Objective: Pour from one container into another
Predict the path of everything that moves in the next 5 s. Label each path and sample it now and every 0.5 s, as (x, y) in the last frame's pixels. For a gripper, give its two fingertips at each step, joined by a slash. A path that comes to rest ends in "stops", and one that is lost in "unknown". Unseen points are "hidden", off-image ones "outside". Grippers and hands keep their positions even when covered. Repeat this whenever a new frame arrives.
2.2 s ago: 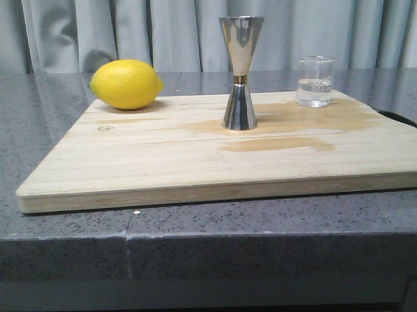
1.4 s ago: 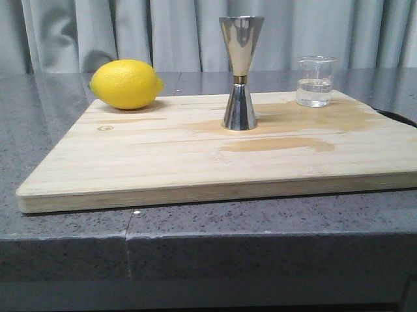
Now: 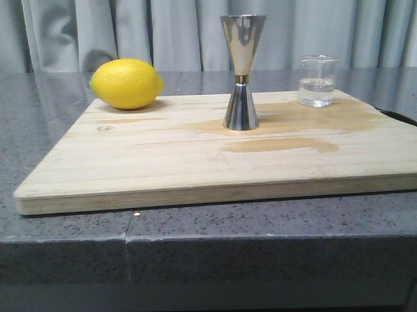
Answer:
steel double-cone jigger: (240, 73) (240, 73) (240, 73) (240, 73) (240, 73) (240, 73) (243, 73) (250, 51) (241, 15) (231, 0) (230, 0)
robot's left gripper: outside outside outside (198, 58)/(256, 60) (214, 81)/(271, 79) (242, 94)/(296, 96) (256, 89)/(282, 90) (266, 80)/(278, 81) outside outside outside
robot's right gripper: outside outside outside outside outside outside outside outside outside (403, 33)/outside (380, 50)/outside

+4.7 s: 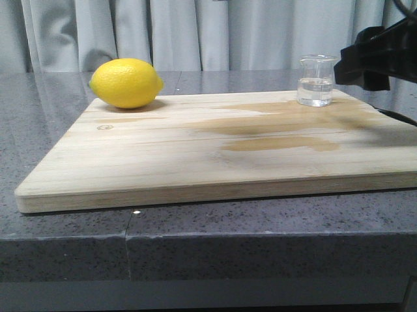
steel double-cone jigger: (228, 0) (231, 0) (235, 1) (235, 1) (235, 2) (235, 3) (234, 10) (236, 15) stops
small clear glass beaker: (316, 81) (316, 81) (316, 81) (316, 81) (315, 81) (309, 81) (311, 5) hidden hidden hidden hidden
robot's right gripper: (395, 44)/outside (369, 58)/(407, 52) (353, 54)/(389, 48) (336, 61)/(371, 55) (334, 61)/(363, 56) (335, 60)/(360, 56) outside outside outside outside outside

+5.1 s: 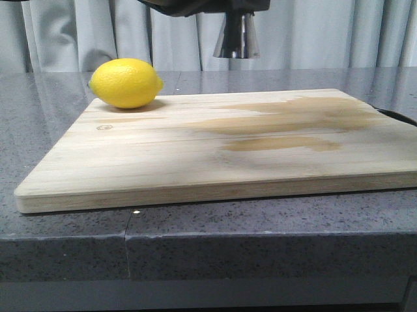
small clear glass beaker: hidden hidden hidden hidden hidden hidden hidden (318, 28) (313, 73) (311, 78) (312, 79)
robot's right gripper: outside outside outside outside outside outside outside (352, 1)/outside (338, 58)/(362, 53) (334, 63)/(363, 57) (333, 27)/(378, 19)

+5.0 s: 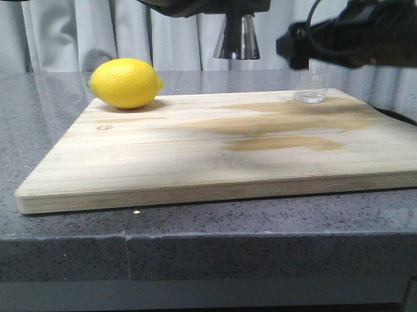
steel double-cone jigger: (237, 18) (212, 30) (187, 43) (173, 56) (176, 71) (177, 73) (181, 75) stops
robot's left gripper: outside (226, 9)/(238, 7) (178, 17)/(188, 17) (188, 71)/(198, 71) (191, 82)/(200, 82) (192, 83)/(202, 83) (197, 84)/(216, 86) (192, 84)/(223, 89) (185, 86)/(219, 91) (170, 76)/(204, 80) (123, 12)/(160, 10)
robot's right gripper: (333, 27)/(378, 19) outside outside stops

